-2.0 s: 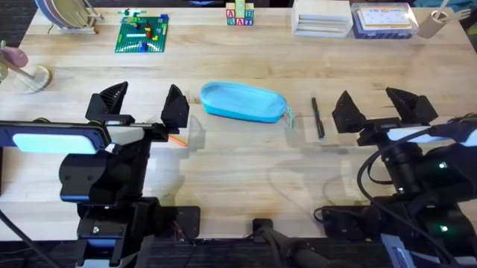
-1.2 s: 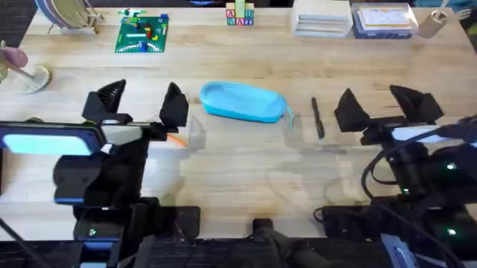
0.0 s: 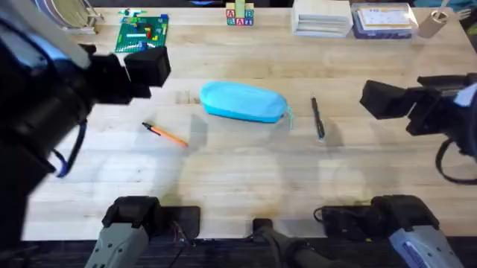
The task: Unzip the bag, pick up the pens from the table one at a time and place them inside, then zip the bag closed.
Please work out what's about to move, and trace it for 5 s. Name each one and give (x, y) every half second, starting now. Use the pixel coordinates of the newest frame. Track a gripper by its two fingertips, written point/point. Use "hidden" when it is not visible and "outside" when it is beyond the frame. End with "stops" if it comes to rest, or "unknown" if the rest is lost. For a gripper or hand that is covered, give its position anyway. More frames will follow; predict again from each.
robot's left gripper: (96, 47)/(151, 48) (107, 42)/(158, 43) (124, 63)/(170, 63) (126, 71)/(171, 71) (127, 69)/(172, 70) (154, 55)/(188, 83) (168, 52)/(190, 82) (183, 48)/(194, 81) (182, 39)/(193, 74) (197, 54)/(198, 89) (204, 59)/(203, 91)
robot's right gripper: (372, 79)/(421, 76) (370, 75)/(418, 73) (353, 84)/(396, 83) (351, 86)/(392, 84) stops

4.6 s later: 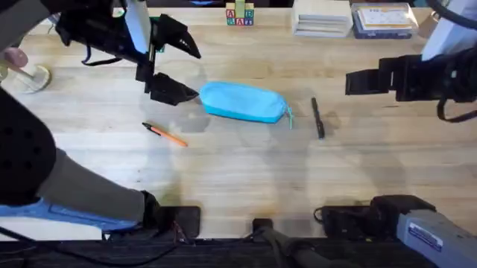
robot's left gripper: (200, 56)/(200, 91) (204, 59)/(204, 91) (208, 67)/(207, 95) (215, 71)/(212, 99) (213, 74)/(210, 102) (213, 76)/(210, 100) (212, 88)/(212, 88) stops
robot's right gripper: (351, 86)/(392, 84) (350, 86)/(392, 84) (351, 86)/(392, 84) (351, 86)/(392, 84) (351, 86)/(392, 84) (351, 86)/(392, 84) (350, 86)/(392, 84) (350, 88)/(392, 86) (339, 94)/(375, 84) (328, 103)/(354, 81) (321, 105)/(344, 83)

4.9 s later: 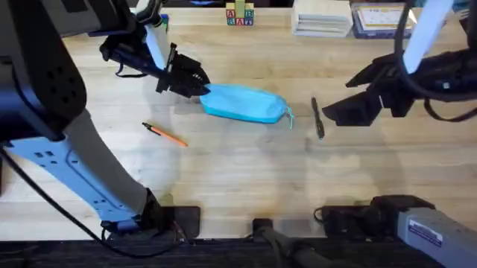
robot's right gripper: (323, 106)/(347, 83) (311, 107)/(330, 90) (301, 108)/(316, 95) (297, 108)/(311, 96) (286, 116)/(299, 104) (284, 116)/(296, 104) (280, 117)/(291, 103) (279, 118)/(290, 105) (279, 119)/(290, 106) (281, 116)/(288, 108) (283, 114)/(286, 110)

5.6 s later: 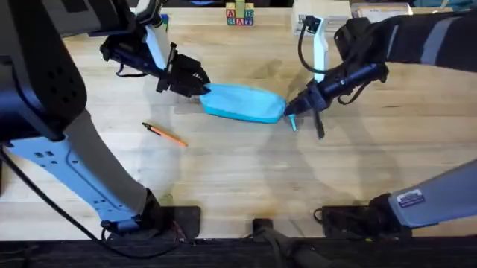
robot's right gripper: (285, 112)/(285, 112) (290, 110)/(290, 110) (293, 98)/(293, 98) (293, 93)/(293, 93) (284, 90)/(284, 90) (274, 87)/(274, 87) (260, 86)/(260, 86) (256, 85)/(256, 85) (242, 83)/(242, 83) (230, 85)/(230, 85) (218, 87)/(218, 87)

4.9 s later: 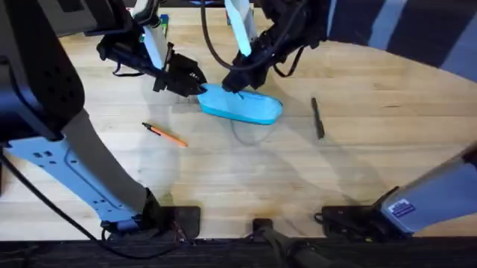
robot's left gripper: (209, 87)/(209, 87) (209, 87)/(209, 87) (209, 87)/(209, 87) (210, 87)/(210, 87) (210, 87)/(210, 87) (210, 87)/(210, 87) (210, 87)/(210, 87) (210, 87)/(210, 87) (212, 73)/(208, 102) (212, 72)/(208, 101) (204, 57)/(199, 90)
robot's right gripper: (222, 86)/(222, 86) (210, 85)/(210, 85) (208, 83)/(208, 83) (200, 103)/(211, 78) (200, 105)/(211, 79) (211, 88)/(226, 64) (239, 83)/(257, 65) (257, 88)/(276, 68) (264, 92)/(284, 70) (265, 93)/(285, 72) (269, 86)/(290, 62)

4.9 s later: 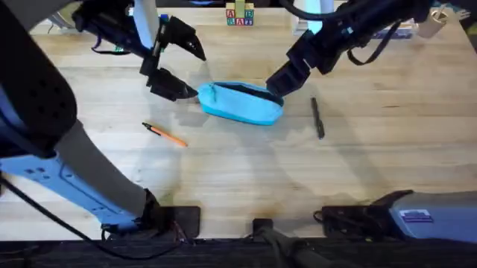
robot's left gripper: (205, 59)/(201, 90) (196, 52)/(193, 89) (181, 53)/(189, 85) (177, 57)/(192, 81) stops
robot's right gripper: (268, 87)/(289, 63) (274, 95)/(295, 71) (275, 97)/(296, 73) (275, 97)/(295, 74) (287, 86)/(287, 86) (287, 85)/(287, 85) (288, 86)/(288, 86) (281, 90)/(281, 90) (272, 93)/(272, 93) (270, 93)/(270, 93) (267, 101)/(267, 101)

